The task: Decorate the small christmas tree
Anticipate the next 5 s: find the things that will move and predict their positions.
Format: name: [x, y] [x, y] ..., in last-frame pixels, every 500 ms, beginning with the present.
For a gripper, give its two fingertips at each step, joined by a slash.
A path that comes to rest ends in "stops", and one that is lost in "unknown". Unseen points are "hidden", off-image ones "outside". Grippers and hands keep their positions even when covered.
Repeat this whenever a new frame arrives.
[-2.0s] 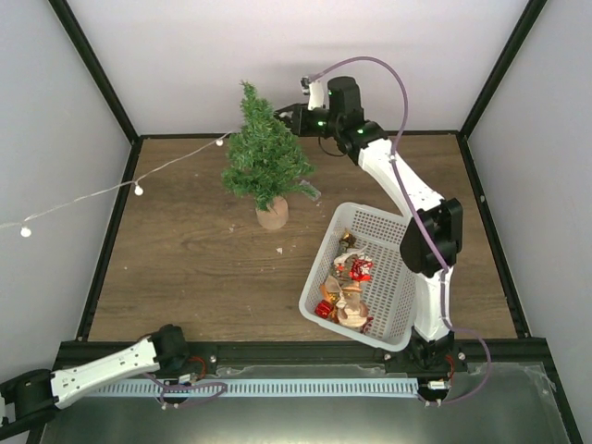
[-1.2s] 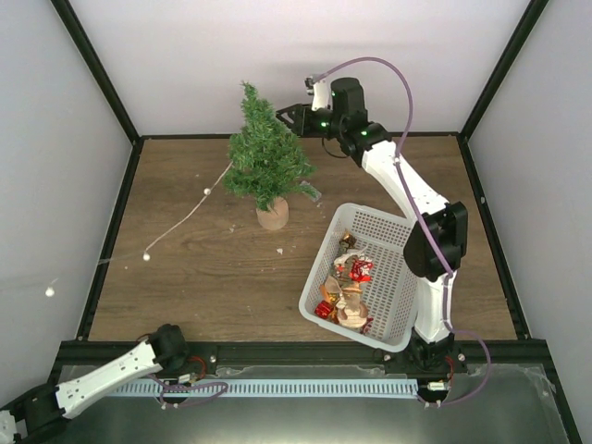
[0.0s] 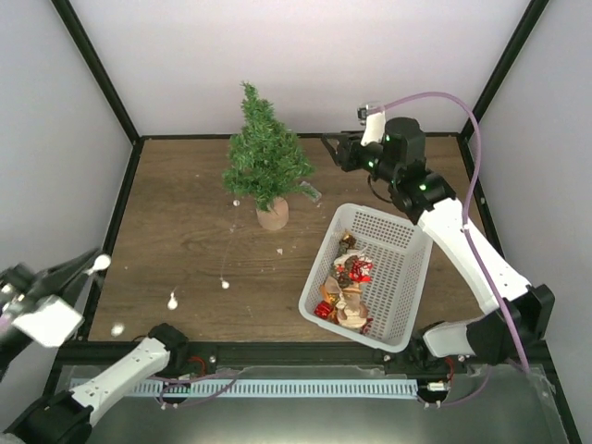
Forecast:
white globe string lights: [217, 259] [260, 225] [311, 194] [321, 172] [320, 166] [314, 154] [307, 142] [303, 136] [296, 130] [288, 126] [276, 125]
robot's left gripper: [106, 245]/[106, 245] [214, 127]/[214, 127] [337, 86]/[337, 86] [365, 27]/[365, 27] [350, 14]/[350, 14] [333, 4]/[333, 4] outside outside outside outside [183, 28]/[183, 28]
robot's right gripper: [326, 136]/[342, 134] [342, 152]/[359, 146] [344, 161]/[361, 155] [350, 168]/[367, 162] [352, 176]/[370, 170] [327, 131]/[344, 128] [300, 86]/[315, 84] [305, 72]/[322, 73] [309, 62]/[326, 64] [301, 61]/[319, 64] [295, 66]/[312, 68]

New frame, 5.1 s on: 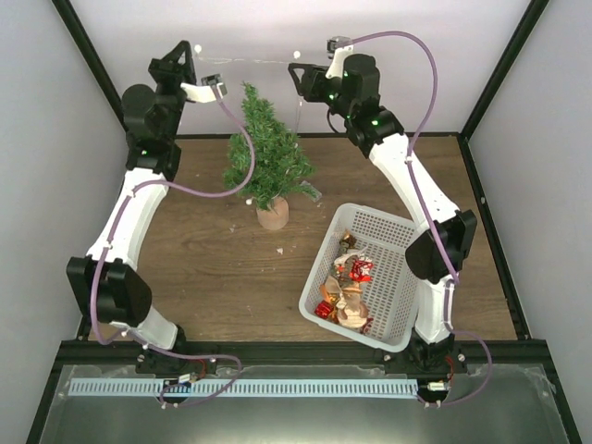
white globe string lights: [273, 125] [245, 143] [236, 150] [232, 153] [240, 167] [250, 172] [251, 176] [250, 178] [251, 183] [265, 173] [274, 157]
robot's left gripper: [183, 42]/[183, 42] [167, 68]/[167, 68] [163, 75]/[163, 75] [179, 102]/[179, 102] [208, 134]/[208, 134] [234, 147]/[234, 147] [241, 152]/[241, 152] [245, 150]/[245, 150] [247, 150]/[247, 150] [249, 146]/[253, 152] [228, 133]/[241, 146]
robot's right gripper: [294, 67]/[312, 68] [291, 70]/[307, 71] [290, 80]/[306, 81] [300, 96]/[317, 96] [303, 112]/[319, 107] [263, 186]/[270, 168] [231, 212]/[235, 194] [217, 212]/[217, 202] [222, 222]/[222, 221] [259, 188]/[259, 187] [291, 125]/[291, 124]

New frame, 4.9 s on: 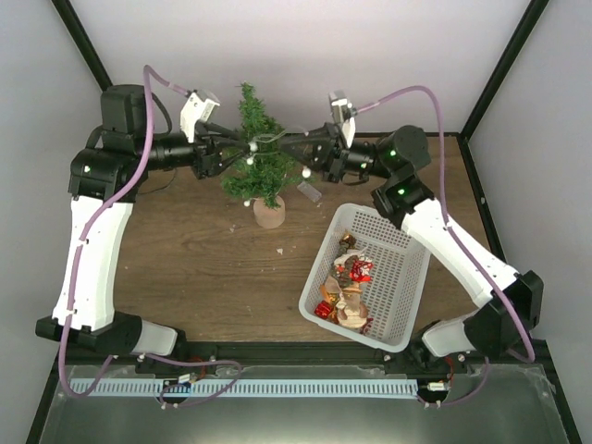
white globe string lights: [272, 159] [281, 150] [279, 143] [278, 143] [277, 143] [277, 144] [277, 145] stops
robot's left gripper: [238, 136]/[248, 147] [205, 140]/[222, 158] [195, 160]/[213, 176] [200, 170]/[217, 183] [205, 155]/[222, 167] [222, 118]/[237, 130] [251, 104]/[260, 114] [261, 103]/[272, 114] [266, 96]/[277, 108] [274, 100]/[281, 107] [276, 103]/[277, 104]
robot's right gripper: [283, 143]/[283, 142] [293, 83]/[294, 83] [281, 54]/[282, 54] [271, 52]/[271, 54] [261, 45]/[260, 48] [254, 47]/[253, 49] [249, 50]/[248, 51] [251, 56]/[250, 57] [249, 64]/[248, 64] stops

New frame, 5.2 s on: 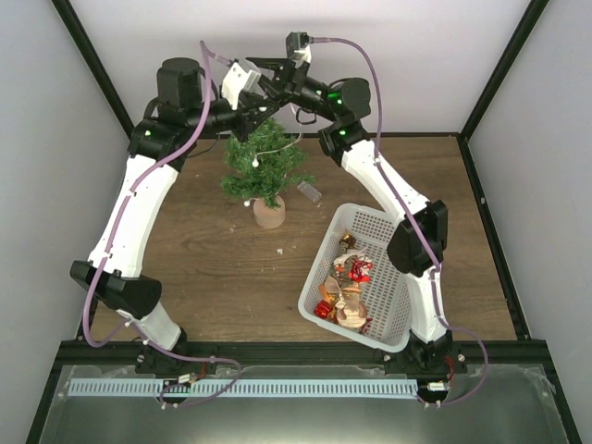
white globe string lights: [278, 149] [276, 148] [276, 148] [279, 147] [269, 141] [262, 139] [260, 145] [262, 153] [266, 159] stops
robot's left gripper: [276, 104]/[276, 105] [268, 101]/[269, 102] [267, 74]/[267, 76] [266, 56]/[267, 57] [239, 27]/[240, 28] [201, 34]/[202, 35] [194, 74]/[195, 75] [228, 132]/[228, 132] [272, 170]/[273, 171] [316, 169]/[318, 173] [313, 153]/[329, 176]
robot's right gripper: [246, 65]/[245, 66] [249, 67]/[243, 75] [261, 80]/[254, 89] [281, 88]/[272, 95] [285, 88]/[274, 93] [285, 99]/[275, 104] [297, 108]/[287, 112] [303, 120]/[294, 124] [320, 123]/[311, 127] [336, 127]/[328, 129] [341, 130]/[333, 132]

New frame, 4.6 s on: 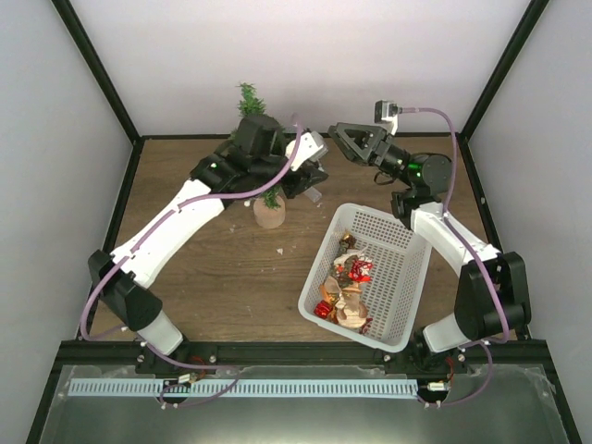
white ribbon bow: [349, 257] [349, 257] [349, 257] [349, 257] [349, 257] [349, 257] [349, 257] [348, 257] [347, 248] [344, 220] [327, 180]
robot's left gripper: [319, 165]/[325, 175] [313, 148]/[330, 172] [288, 137]/[304, 174] [206, 172]/[230, 201] [139, 187]/[170, 196] [160, 215]/[176, 215] [184, 223]/[202, 227] [185, 220]/[202, 224] [186, 222]/[204, 226] [195, 224]/[211, 228] [197, 224]/[213, 229]
robot's right gripper: [339, 127]/[331, 129] [341, 131]/[333, 133] [347, 130]/[346, 130] [349, 138]/[363, 141] [340, 161]/[360, 162] [348, 211]/[367, 215] [345, 250]/[361, 256] [341, 263]/[357, 269] [344, 258]/[345, 258] [352, 242]/[353, 242] [329, 199]/[330, 199]

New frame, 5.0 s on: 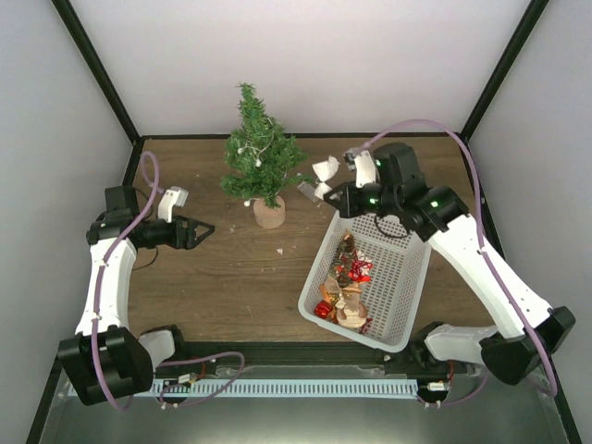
white ribbon bow: [325, 177] [323, 165] [321, 154] [316, 156] [307, 156] [301, 159] stops
robot's right gripper: [327, 197]/[327, 197] [289, 151]/[290, 151] [317, 168]/[318, 168] [316, 170]/[317, 171] [308, 173]/[309, 173] [300, 172]/[300, 172] [293, 179]/[294, 179] [289, 178]/[301, 180] [300, 182]/[315, 185] [339, 201]/[348, 202] [354, 245]/[363, 247]

